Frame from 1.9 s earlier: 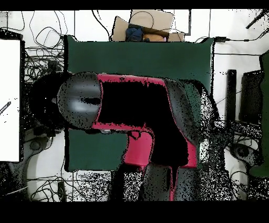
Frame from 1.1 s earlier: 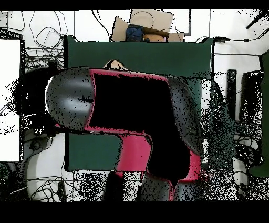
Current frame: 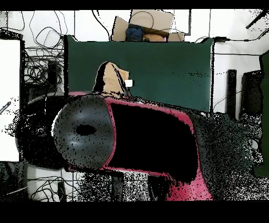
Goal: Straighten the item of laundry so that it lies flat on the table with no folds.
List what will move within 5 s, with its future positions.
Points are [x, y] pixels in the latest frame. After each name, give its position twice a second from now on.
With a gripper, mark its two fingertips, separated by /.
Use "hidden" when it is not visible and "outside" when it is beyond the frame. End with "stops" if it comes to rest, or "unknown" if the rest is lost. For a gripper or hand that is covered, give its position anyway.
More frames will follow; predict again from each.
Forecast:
tan towel: [112, 90] [113, 90] [119, 100] [122, 109] [123, 119] [127, 124] [127, 131] [124, 144] [122, 147] stops
gripper: [111, 103]/[111, 103] [113, 105]/[113, 105] [118, 115]/[118, 115] [122, 125]/[122, 125] [123, 139]/[123, 139] [126, 145]/[126, 145] [127, 151]/[127, 151] [125, 168]/[125, 168] [123, 176]/[123, 176] stops

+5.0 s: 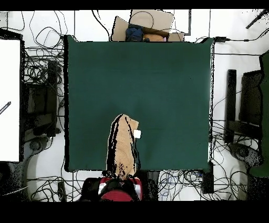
tan towel: [122, 147] [123, 149] [124, 152] [123, 155] [119, 163] [116, 162] [116, 157] [116, 153] [115, 151] [115, 151] [114, 155]
gripper: [124, 175]/[124, 175] [125, 177]/[125, 177] [124, 180]/[124, 180] [122, 184]/[122, 184] [117, 190]/[117, 190] [116, 184]/[116, 184] [120, 169]/[120, 169] [123, 172]/[123, 172] [121, 174]/[121, 174] [121, 175]/[121, 175] [124, 182]/[124, 182]

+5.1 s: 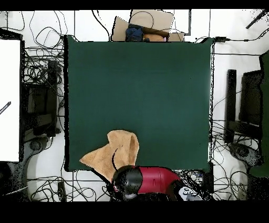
tan towel: [114, 156] [115, 156] [114, 154] [114, 151] [115, 149] [116, 147] [116, 146] [117, 145] [118, 144] [120, 142] [123, 135]
gripper: [123, 182]/[123, 182] [123, 185]/[123, 185] [125, 177]/[125, 177] [125, 160]/[125, 160] [127, 146]/[127, 146] [128, 142]/[128, 142] [129, 141]/[129, 141] [130, 140]/[130, 140] [131, 139]/[131, 139] [132, 137]/[132, 137] [133, 127]/[133, 127]

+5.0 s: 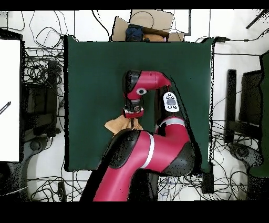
tan towel: [123, 135] [127, 126] [129, 119] [131, 112] [135, 103] [142, 97] [146, 93] [147, 88] [149, 80] [149, 72] [150, 66]
gripper: [134, 125]/[134, 125] [135, 114]/[135, 114] [135, 108]/[135, 108] [137, 100]/[137, 100] [140, 83]/[140, 83] [148, 70]/[148, 70] [151, 67]/[151, 67] [149, 65]/[149, 65] [151, 58]/[151, 58] [157, 53]/[157, 53] [154, 47]/[154, 47]

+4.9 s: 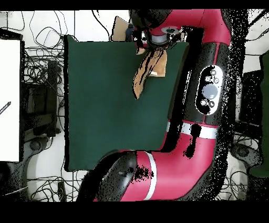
tan towel: [150, 67] [148, 61] [142, 54] [136, 65] [131, 77] [129, 82] [126, 87] [115, 90] [94, 92] [79, 92] [74, 90]
gripper: [155, 48]/[155, 48] [148, 40]/[148, 40] [142, 34]/[142, 34] [135, 57]/[135, 57] [127, 77]/[127, 77] [124, 86]/[124, 86] [120, 90]/[120, 90] [106, 99]/[106, 99] [92, 101]/[92, 101] [74, 98]/[74, 98] [62, 99]/[62, 99]

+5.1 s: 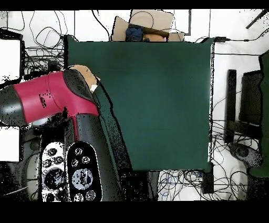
tan towel: [73, 89] [74, 88] [89, 88] [109, 92] [116, 95] [115, 99] [116, 101] [118, 103] [115, 108] [113, 113] [110, 113]
gripper: [61, 99]/[61, 99] [60, 96]/[60, 96] [78, 94]/[78, 94] [101, 94]/[101, 94] [114, 100]/[114, 100] [112, 112]/[112, 112] [114, 119]/[114, 119] [115, 126]/[115, 126] [109, 132]/[109, 132] [106, 139]/[106, 139] [103, 136]/[103, 136]

